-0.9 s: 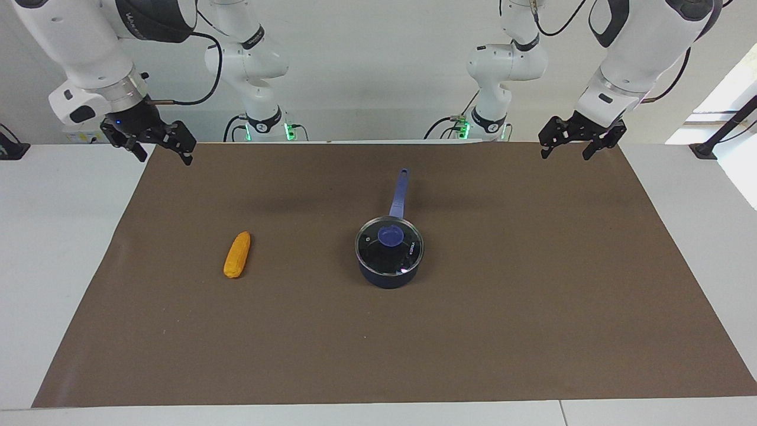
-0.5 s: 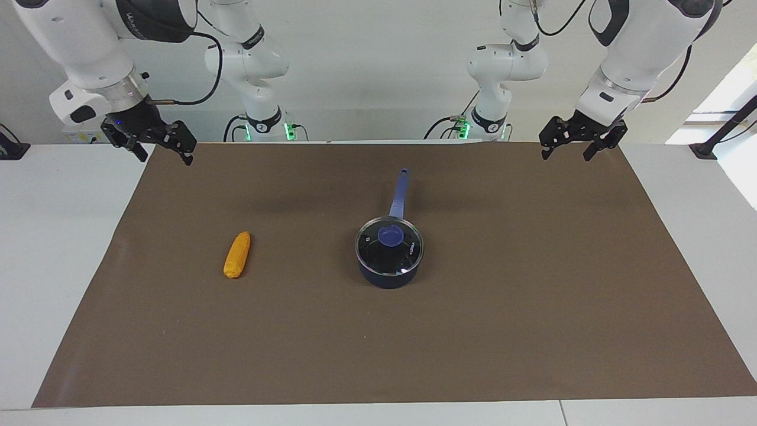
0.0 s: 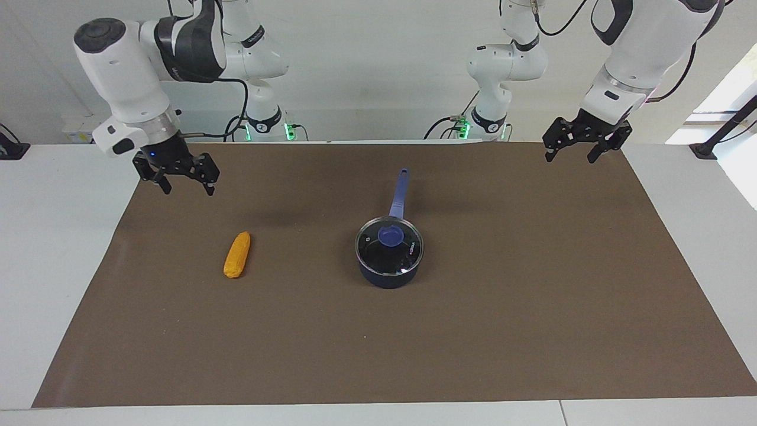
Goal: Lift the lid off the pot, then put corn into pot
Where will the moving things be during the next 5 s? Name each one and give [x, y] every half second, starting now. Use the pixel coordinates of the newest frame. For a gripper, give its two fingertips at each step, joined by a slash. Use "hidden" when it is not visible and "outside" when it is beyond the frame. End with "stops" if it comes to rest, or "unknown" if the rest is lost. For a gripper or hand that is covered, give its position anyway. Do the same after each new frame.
yellow corn cob: [238, 254] [238, 254] [238, 254] [241, 254] [241, 253] [243, 247] [253, 243] [257, 243] [262, 241] [265, 241] [287, 231]
glass lid with blue knob: [389, 245] [389, 245] [389, 245] [389, 245] [389, 245] [389, 245] [389, 245] [389, 245] [389, 245] [391, 243] [412, 235]
robot's left gripper: [551, 158]/[591, 159] [516, 167]/[555, 166] [427, 200]/[465, 200] [391, 228]/[428, 226] [377, 236]/[413, 235] [371, 240]/[407, 239] [375, 242]/[410, 241] [374, 241]/[409, 240] [378, 242]/[405, 241] [380, 242]/[404, 242] [398, 229]/[423, 228]
robot's right gripper: [170, 191]/[209, 192] [207, 231]/[243, 233] [225, 250]/[253, 251] [235, 253]/[247, 254] [235, 253]/[247, 253] [235, 243]/[248, 243] [247, 239]/[261, 238] [251, 238]/[265, 237] [256, 238]/[269, 237] [258, 238]/[271, 236] [279, 226]/[293, 225]

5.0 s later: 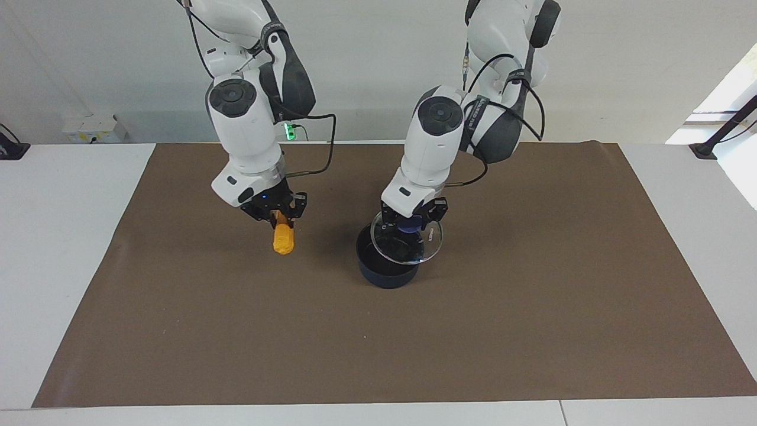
yellow corn cob: [282, 232] [355, 224] [401, 239] [397, 247] [390, 253] stops
glass lid with blue knob: [406, 235] [490, 234] [575, 247] [575, 243] [568, 247] stops
robot's left gripper: [395, 230]/[420, 228] [483, 230]/[510, 230] [569, 241]/[594, 244] [571, 239]/[594, 241] [563, 242]/[586, 244] [564, 239]/[597, 243] [584, 223]/[621, 224] [581, 179]/[620, 180] [573, 161]/[612, 160] [561, 160]/[600, 160] [561, 161]/[601, 161]
robot's right gripper: [275, 227]/[289, 226] [351, 219]/[365, 219] [393, 236]/[406, 235] [389, 244]/[402, 243] [368, 242]/[399, 241] [284, 203]/[323, 208] [193, 153]/[237, 155] [181, 162]/[223, 163] [164, 164]/[206, 167] [156, 165]/[198, 166] [157, 165]/[199, 166]

